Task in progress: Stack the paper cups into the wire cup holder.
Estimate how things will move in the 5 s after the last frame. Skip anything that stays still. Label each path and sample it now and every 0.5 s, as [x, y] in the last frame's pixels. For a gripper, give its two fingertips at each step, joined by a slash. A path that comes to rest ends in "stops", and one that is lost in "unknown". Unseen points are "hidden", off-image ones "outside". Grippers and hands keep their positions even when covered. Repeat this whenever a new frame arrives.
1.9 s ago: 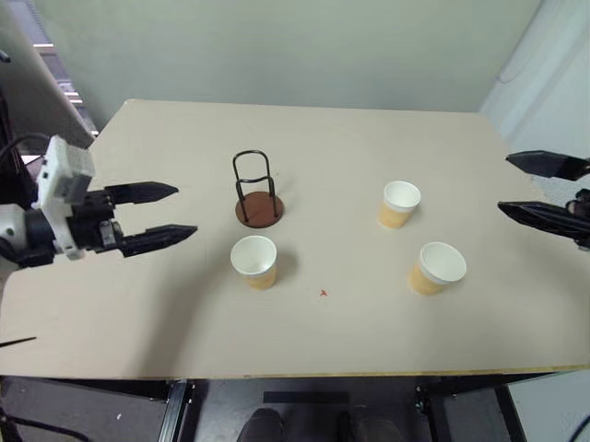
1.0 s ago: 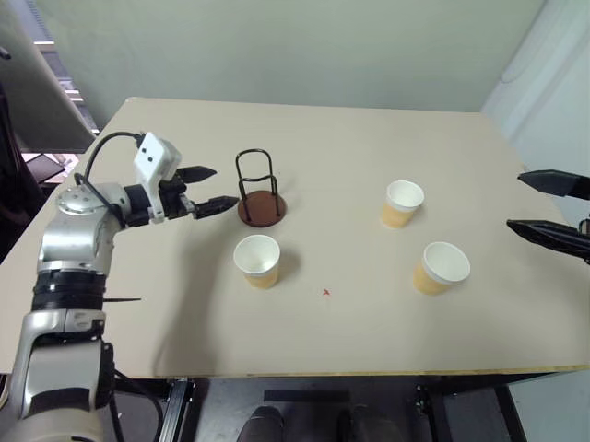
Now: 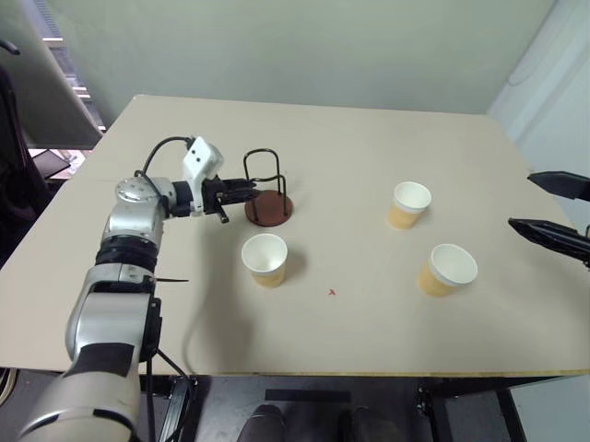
black wire cup holder with round wooden base: [263, 191] [286, 159] [335, 229] [343, 257] [340, 269] [337, 282] stops
tan and white paper cup: [445, 269] [445, 269] [445, 269] [445, 269] [445, 269] [445, 269] [445, 269] [439, 263] [378, 230] [357, 238] [343, 264]
left gripper: [256, 184]/[260, 192] [273, 154]/[274, 159] [326, 220]/[327, 226] [331, 245]/[333, 258] [322, 254]/[324, 277] [313, 264]/[316, 296] [256, 235]/[263, 274] [237, 235]/[245, 273] [233, 237]/[241, 274] [232, 241]/[241, 277] [231, 244]/[241, 280]
right gripper: [527, 178]/[508, 220] [528, 177]/[508, 220] [506, 187]/[491, 234] [489, 203]/[478, 251] [475, 220]/[466, 269] [460, 237]/[454, 286] [445, 262]/[442, 297] [443, 261]/[435, 277] [398, 230]/[385, 247] [374, 239]/[362, 256] [380, 206]/[378, 245]

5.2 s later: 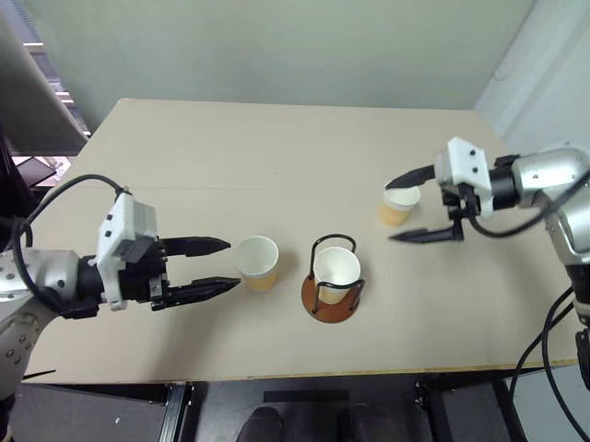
tan and white paper cup: [404, 204] [404, 204] [404, 204] [395, 170] [370, 199] [356, 232] [342, 264] [339, 271] stops
tan and white paper cup: [258, 262] [258, 262] [258, 262] [258, 262] [258, 262] [258, 262] [258, 262] [258, 262] [258, 262] [260, 263] [293, 227]
left gripper: [231, 245]/[242, 281] [234, 243]/[245, 279] [236, 245]/[248, 281] [234, 243]/[246, 279] [233, 241]/[245, 277] [234, 242]/[246, 278] [234, 244]/[246, 278] [242, 226]/[252, 257] [260, 222]/[264, 249] [273, 236]/[274, 251] [305, 195]/[308, 205]
right gripper: [385, 188]/[387, 238] [397, 192]/[396, 229] [397, 201]/[393, 223] [409, 169]/[393, 190] [390, 194]/[378, 222] [369, 220]/[371, 253] [347, 246]/[365, 285] [381, 224]/[396, 280] [435, 205]/[436, 265] [448, 207]/[442, 266] [451, 202]/[444, 261]

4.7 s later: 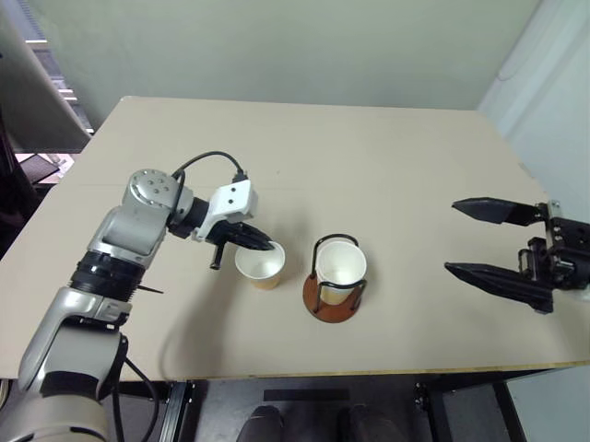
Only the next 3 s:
tan and white paper cup: [261, 263] [315, 202] [342, 231] [341, 253] [347, 262] [351, 266] [351, 266]
left gripper: [273, 241]/[275, 249] [327, 164]/[331, 177] [360, 198]/[362, 209] [361, 227]/[361, 236] [372, 215]/[360, 245] [336, 205]/[323, 249] [258, 207]/[255, 251]
right gripper: [452, 205]/[444, 264] [450, 199]/[444, 259] [459, 220]/[451, 278] [501, 252]/[484, 311] [497, 248]/[480, 306] [478, 234]/[465, 286] [463, 220]/[454, 263]

